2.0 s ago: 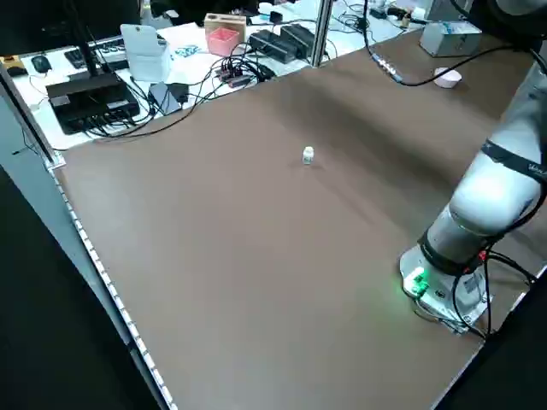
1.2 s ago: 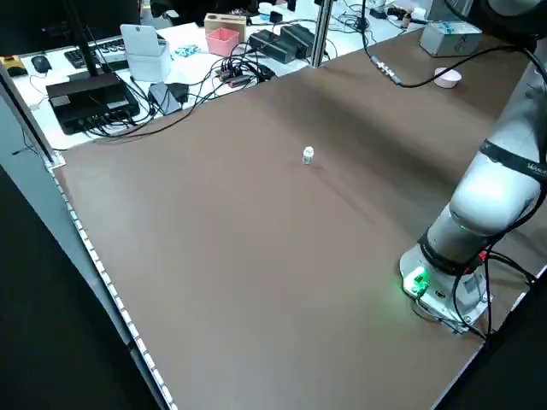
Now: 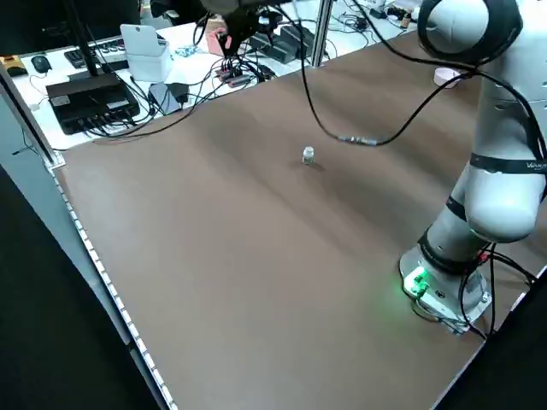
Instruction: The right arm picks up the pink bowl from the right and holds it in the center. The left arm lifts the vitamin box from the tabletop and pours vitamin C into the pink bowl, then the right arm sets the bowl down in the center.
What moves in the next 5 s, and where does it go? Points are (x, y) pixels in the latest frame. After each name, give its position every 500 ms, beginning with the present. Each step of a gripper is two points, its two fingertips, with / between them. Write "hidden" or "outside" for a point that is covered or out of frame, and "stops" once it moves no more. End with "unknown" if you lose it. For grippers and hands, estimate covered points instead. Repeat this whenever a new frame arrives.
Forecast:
small white vitamin bottle: (308, 155) (308, 155) (308, 155) (308, 155) (308, 155) (308, 155) (308, 155) (307, 155) (307, 154) (306, 153) (305, 141)
pink bowl: (447, 78) hidden hidden hidden (446, 77) (441, 73) (436, 69) (431, 65) (422, 61) (414, 57) (408, 55)
left gripper: (229, 61)/(272, 44) (229, 74)/(262, 83) (248, 98)/(275, 108) (269, 122)/(289, 132) (285, 140)/(300, 152) (290, 142)/(304, 156) (296, 144)/(308, 161) (300, 146)/(310, 163) (301, 149)/(311, 161) (302, 152)/(312, 158) (302, 140)/(311, 146)
right gripper: outside outside outside outside (451, 72)/(456, 73) (449, 68)/(453, 68) (447, 64)/(450, 64) (443, 59)/(446, 59) (436, 55)/(439, 55) (429, 51)/(432, 52) (423, 49)/(427, 50)

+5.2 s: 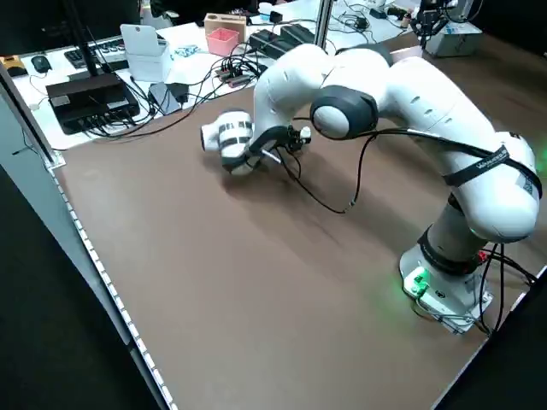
small white vitamin bottle: (305, 136) (309, 111) (321, 87) (336, 64) (354, 53) (372, 45) (375, 43) (377, 41) (380, 38) (383, 36) (384, 34)
left gripper: (302, 135)/(310, 141) (305, 111)/(313, 117) (317, 87)/(326, 93) (332, 64)/(341, 70) (349, 54)/(358, 59) (367, 47)/(375, 52) (370, 45)/(376, 50) (371, 43)/(376, 48) (375, 40)/(379, 45) (380, 38)/(383, 41) (380, 35)/(382, 39)

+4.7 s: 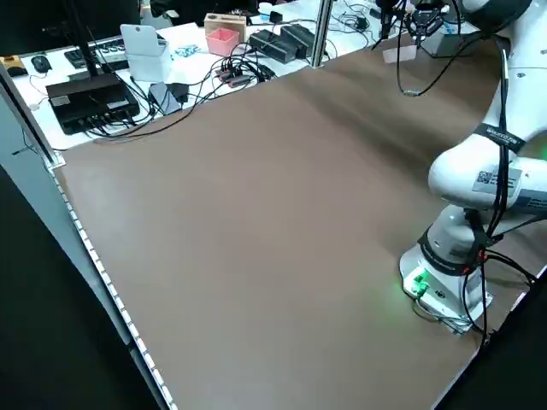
small white vitamin bottle: (384, 35) (383, 34) (383, 33) (384, 32) (387, 33) (387, 34) (388, 34) (390, 35) (393, 34) (395, 35) (397, 37)

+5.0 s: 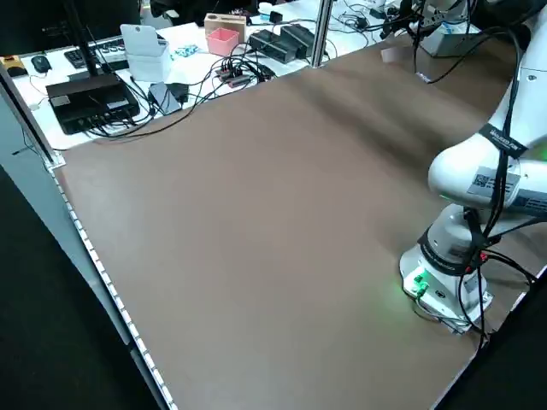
small white vitamin bottle: (397, 37) (398, 38) (399, 40) (396, 41) (391, 44) (388, 47) (381, 47) (371, 45) (362, 43) hidden hidden
pink bowl: (397, 55) (397, 55) (397, 55) (397, 55) (397, 55) (397, 55) (393, 63) (387, 75) (380, 87) (381, 94) (382, 99)
left gripper: (386, 32)/(382, 38) (389, 34)/(384, 40) (390, 34)/(386, 40) (388, 38)/(384, 43) (385, 45)/(380, 50) (383, 47)/(382, 52) (375, 46)/(377, 51) (365, 44)/(370, 49) (356, 42)/(363, 47) (326, 62)/(334, 67) (299, 83)/(307, 88)
right gripper: (415, 48)/(418, 49) (415, 48)/(418, 49) (415, 48)/(418, 49) (415, 48)/(418, 49) (415, 48)/(418, 49) (415, 48)/(418, 49) (409, 57)/(413, 58) (402, 71)/(405, 71) (394, 84)/(397, 85) (394, 90)/(398, 90) (395, 95)/(398, 96)

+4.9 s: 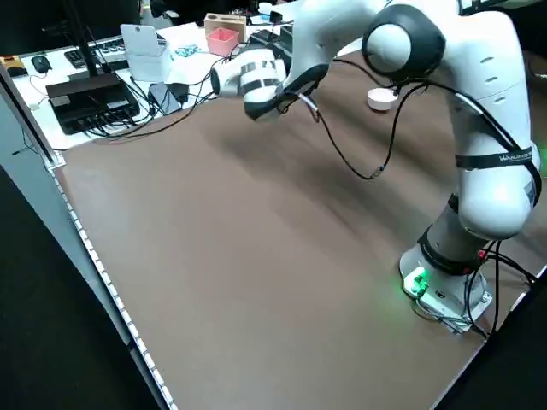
left gripper: (301, 79)/(309, 85) (285, 108)/(295, 113) (281, 124)/(291, 130) (281, 134)/(292, 140) (282, 144)/(294, 150) (273, 137)/(294, 150) (264, 117)/(293, 133) (260, 91)/(291, 107) (262, 66)/(291, 81) (271, 43)/(291, 57) (273, 26)/(297, 35)
right gripper: (395, 95)/(398, 96) (392, 95)/(398, 96) (389, 90)/(397, 93) (386, 84)/(397, 87) (383, 77)/(397, 82) (390, 57)/(405, 63) outside outside outside outside outside

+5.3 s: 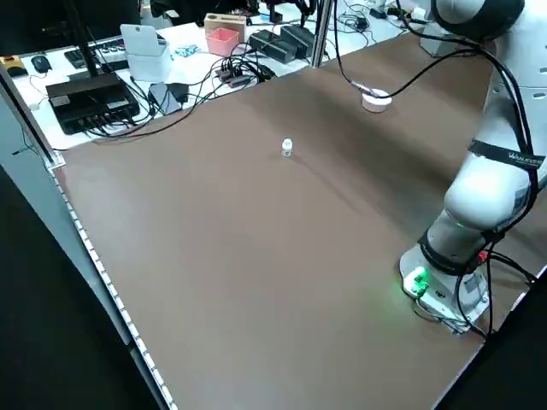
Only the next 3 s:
left gripper: (273, 21)/(303, 24) (282, 17)/(314, 16) (290, 19)/(321, 16) (297, 24)/(325, 20) (304, 29)/(330, 24) (308, 17)/(335, 14) (311, 4)/(341, 3)

